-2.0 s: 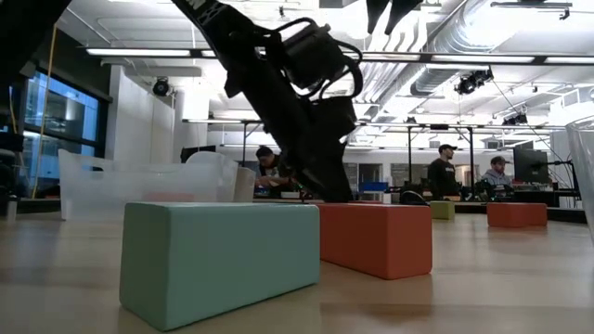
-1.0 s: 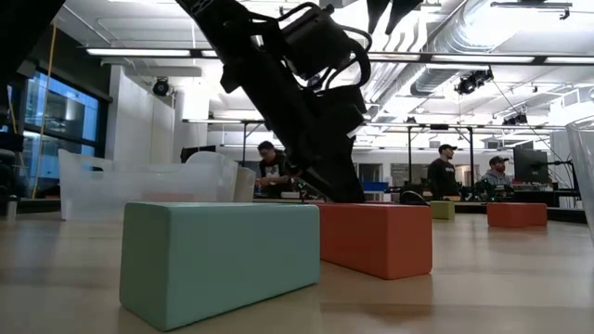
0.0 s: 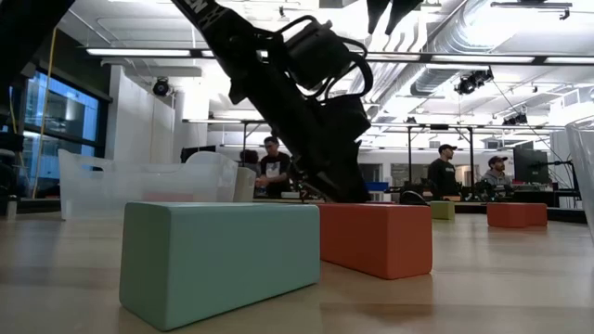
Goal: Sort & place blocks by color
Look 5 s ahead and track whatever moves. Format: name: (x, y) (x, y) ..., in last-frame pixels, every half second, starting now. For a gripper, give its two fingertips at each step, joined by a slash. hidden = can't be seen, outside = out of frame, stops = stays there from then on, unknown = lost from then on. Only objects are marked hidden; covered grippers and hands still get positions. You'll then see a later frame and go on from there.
grey-blue block: hidden hidden hidden hidden (366, 186) (364, 151) (317, 116) (256, 101) (219, 122) (206, 155) (197, 179)
robot's left gripper: (355, 207)/(367, 206) (354, 218)/(367, 218) (348, 223)/(361, 226) (352, 223)/(358, 225) (367, 196)/(373, 195) (368, 156)/(373, 153) (316, 117)/(322, 115) (254, 104)/(258, 104) (223, 128)/(227, 128) (213, 161)/(217, 161) (205, 188)/(208, 188)
robot's right gripper: (371, 34)/(386, 35) (370, 34)/(386, 35) (371, 34)/(386, 35) (371, 34)/(386, 35) (371, 34)/(386, 35) (374, 32)/(389, 31) (387, 17)/(400, 17) (393, 8)/(406, 10) (387, 5)/(402, 9) (385, 7)/(401, 12) (383, 10)/(399, 15)

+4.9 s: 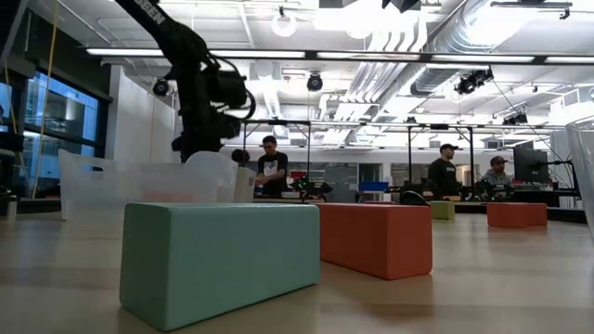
robot's left gripper: (205, 183)/(208, 183) (206, 197)/(210, 197) (202, 207)/(206, 208) (202, 206)/(207, 207) (208, 188)/(214, 188) (226, 150)/(231, 148) (231, 104)/(237, 100) (219, 68)/(225, 63) (216, 60)/(222, 54) stops
robot's right gripper: (383, 10)/(399, 15) (383, 10)/(399, 15) (383, 10)/(399, 15) (383, 10)/(399, 15) (383, 10)/(399, 15) (384, 19)/(399, 24) (389, 44)/(404, 49) (377, 55)/(391, 63) (364, 74)/(377, 82) (365, 100)/(377, 107) (427, 143)/(436, 143)

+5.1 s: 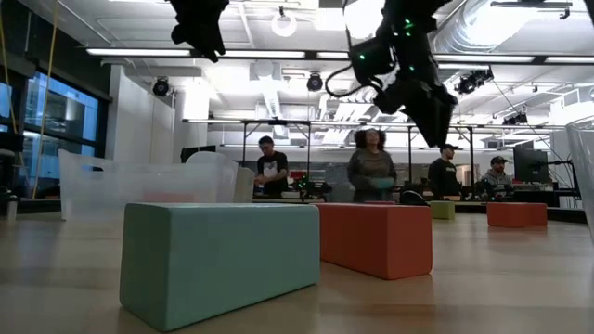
olive green block: (442, 210) (442, 210) (442, 210) (442, 210) (442, 210) (442, 208) (441, 200) (430, 134) (435, 60) hidden hidden
robot's left gripper: (216, 60)/(222, 54) (217, 60)/(222, 54) (217, 60)/(223, 54) (216, 60)/(223, 54) (221, 57)/(228, 52) (222, 57)/(228, 52) (222, 57)/(228, 52) (222, 57)/(227, 52) (222, 57)/(227, 52) (222, 62)/(228, 56) (222, 74)/(229, 67)
robot's right gripper: (433, 148)/(442, 149) (436, 171)/(447, 172) (431, 183)/(442, 185) (436, 197)/(449, 197) (434, 208)/(448, 207) (437, 216)/(450, 215) (435, 203)/(444, 205) (420, 132)/(432, 139) (428, 55)/(438, 69) outside/(543, 13) outside

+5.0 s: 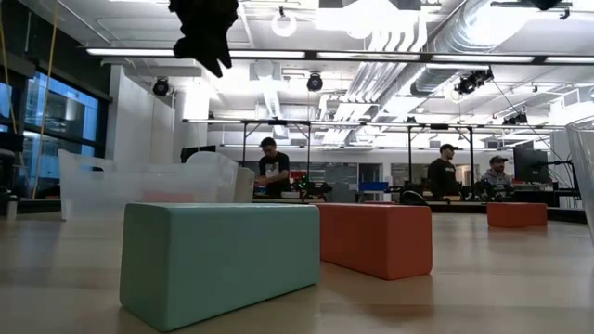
robot's left gripper: (222, 74)/(229, 67) (232, 62)/(238, 52) (234, 57)/(239, 46) (233, 57)/(239, 46) (233, 57)/(239, 46) (233, 57)/(239, 46) (232, 57)/(238, 46) (237, 54)/(240, 43) (255, 45)/(256, 35) (279, 23)/(280, 13) (307, 32)/(309, 21)
robot's right gripper: outside outside outside outside outside outside outside (519, 67)/(549, 95) (449, 74)/(475, 97) (409, 82)/(431, 99) (410, 68)/(427, 82)

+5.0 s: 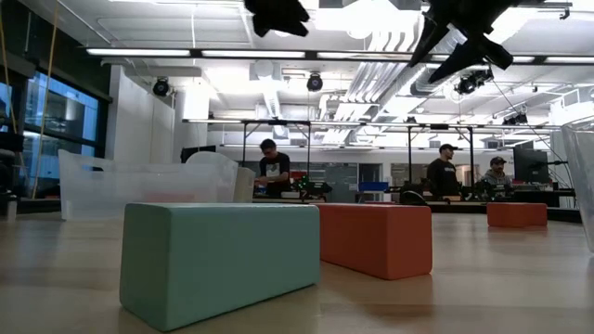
red block: hidden hidden hidden hidden hidden hidden hidden hidden hidden (367, 154) (309, 71)
robot's left gripper: (307, 32)/(309, 21) (336, 21)/(340, 6) (358, 49)/(366, 28) (387, 101)/(385, 87) (388, 160)/(384, 156) (386, 182)/(383, 180) (380, 208)/(376, 210) (378, 224)/(376, 230) (379, 224)/(379, 226) (364, 158)/(364, 157) (308, 75)/(308, 72)
robot's right gripper: (410, 68)/(427, 82) (415, 65)/(431, 78) (416, 72)/(432, 84) (417, 76)/(433, 87) (417, 75)/(432, 87) (417, 75)/(432, 87) (419, 77)/(435, 89) stops

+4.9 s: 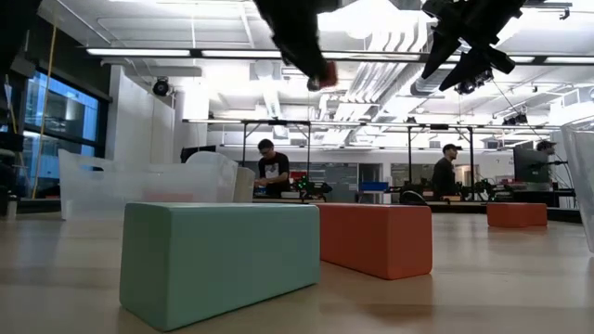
red block: (324, 74) (251, 56) (196, 96) (159, 132) (147, 161) (135, 191) (131, 203) stops
robot's left gripper: (324, 82)/(324, 79) (249, 63)/(249, 61) (192, 93)/(193, 90) (147, 149)/(146, 148) (128, 178)/(127, 177) (130, 193)/(129, 193) (126, 201)/(124, 202) (119, 201)/(115, 201) (150, 170)/(144, 167) (217, 125)/(214, 124) (251, 77)/(254, 74)
robot's right gripper: (422, 80)/(438, 91) (422, 80)/(438, 91) (422, 80)/(438, 91) (422, 80)/(438, 91) (422, 80)/(438, 91) (419, 78)/(436, 89) (419, 77)/(435, 89) (417, 76)/(434, 88) (411, 82)/(428, 94) (376, 43)/(392, 60) (362, 44)/(377, 56)

